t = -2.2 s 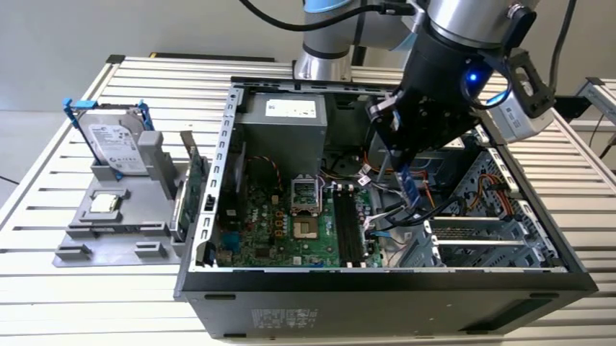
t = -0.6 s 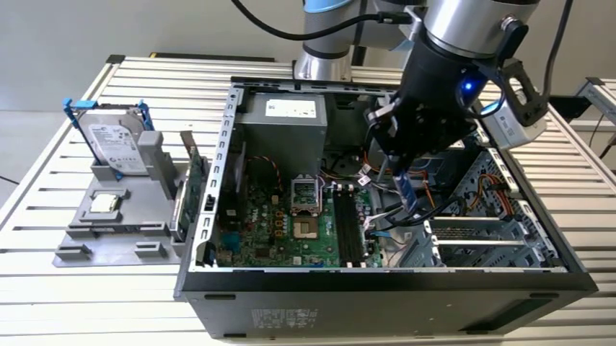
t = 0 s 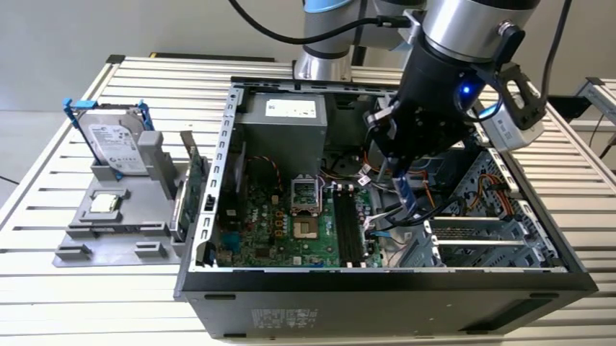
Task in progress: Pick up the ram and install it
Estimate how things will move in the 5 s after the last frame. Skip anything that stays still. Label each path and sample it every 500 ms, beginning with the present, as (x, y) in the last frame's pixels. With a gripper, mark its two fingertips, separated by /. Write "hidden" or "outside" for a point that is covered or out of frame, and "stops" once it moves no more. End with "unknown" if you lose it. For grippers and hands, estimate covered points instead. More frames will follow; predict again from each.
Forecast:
blue RAM stick: (403, 187) (403, 189) (402, 190) (401, 192) (401, 194) (400, 195) (399, 196) (398, 197) stops
gripper: (396, 172)/(396, 172) (395, 173)/(395, 173) (394, 175)/(394, 175) (394, 176)/(394, 176) (393, 177)/(393, 177) (393, 179)/(393, 179) (392, 180)/(392, 180) (392, 181)/(392, 181) stops

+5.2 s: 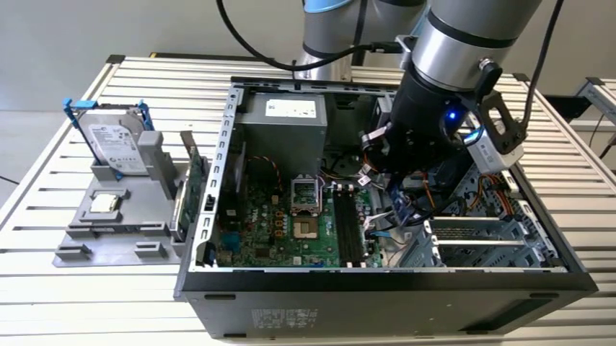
blue RAM stick: (396, 201) (394, 202) (394, 203) (393, 203) (393, 204) (393, 204) (393, 204) (391, 204) (389, 204) (385, 204) (381, 205)
gripper: (390, 185)/(390, 185) (389, 187)/(389, 187) (389, 188)/(389, 188) (388, 189)/(388, 189) (388, 189)/(388, 189) (388, 189)/(388, 189) (388, 189)/(388, 189) (387, 189)/(387, 189) (385, 190)/(385, 190) (381, 191)/(381, 191) (379, 192)/(379, 192)

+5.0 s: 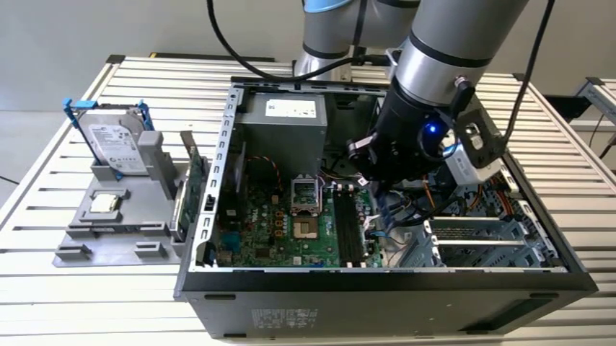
blue RAM stick: (381, 205) (378, 206) (378, 206) (378, 206) (378, 208) (377, 210) (375, 212) (373, 214) (371, 215) (369, 217) (367, 219)
gripper: (379, 192)/(379, 192) (376, 194)/(376, 194) (376, 194)/(376, 194) (376, 195)/(376, 195) (378, 197)/(378, 197) (376, 200)/(376, 200) (374, 203)/(374, 203) (371, 205)/(371, 205) (369, 207)/(369, 207) (368, 210)/(368, 210) (367, 212)/(367, 212)

